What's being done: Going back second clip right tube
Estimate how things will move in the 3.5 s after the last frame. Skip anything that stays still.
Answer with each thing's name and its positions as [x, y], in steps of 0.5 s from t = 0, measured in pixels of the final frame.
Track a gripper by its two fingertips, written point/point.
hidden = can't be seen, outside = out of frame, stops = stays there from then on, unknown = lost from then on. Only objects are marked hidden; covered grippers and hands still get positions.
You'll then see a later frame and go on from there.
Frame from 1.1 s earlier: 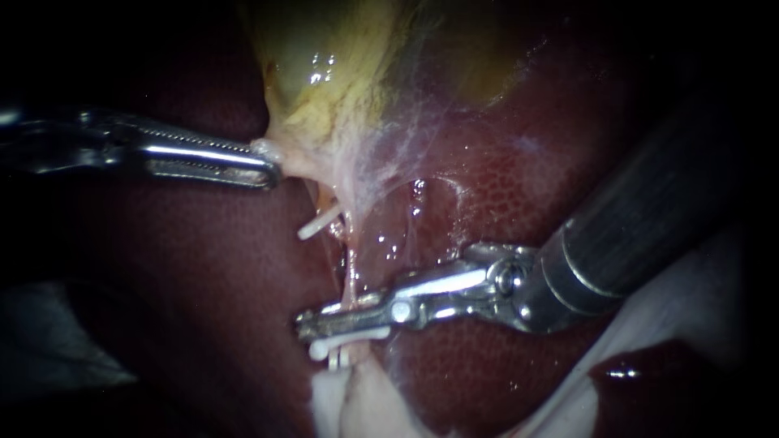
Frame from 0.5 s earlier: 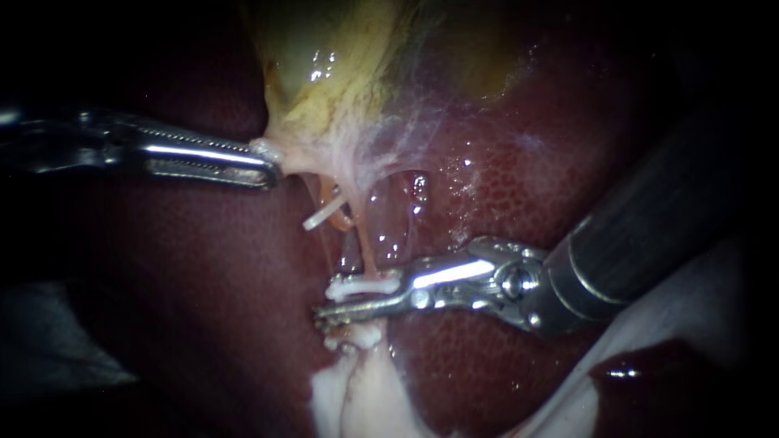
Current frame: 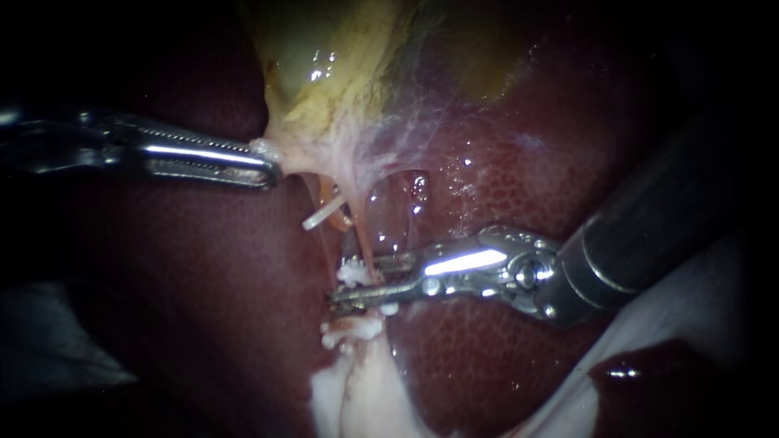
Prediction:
white surgical clip: [364, 275] [367, 281] [363, 289] [359, 287] [358, 286] [357, 286] [357, 286] [371, 290]
left gripper: [275, 158]/[278, 180] [275, 159]/[278, 181] [275, 159]/[277, 181] [273, 159]/[275, 181] [270, 159]/[273, 180] [268, 158]/[270, 179] [267, 156]/[269, 176] [296, 161]/[298, 180]
right gripper: [341, 264]/[329, 301] [343, 268]/[332, 313] [338, 273]/[325, 328] [353, 260]/[341, 326] [394, 242]/[385, 312] [436, 224]/[428, 297] [475, 218]/[466, 296] [476, 220]/[471, 298]

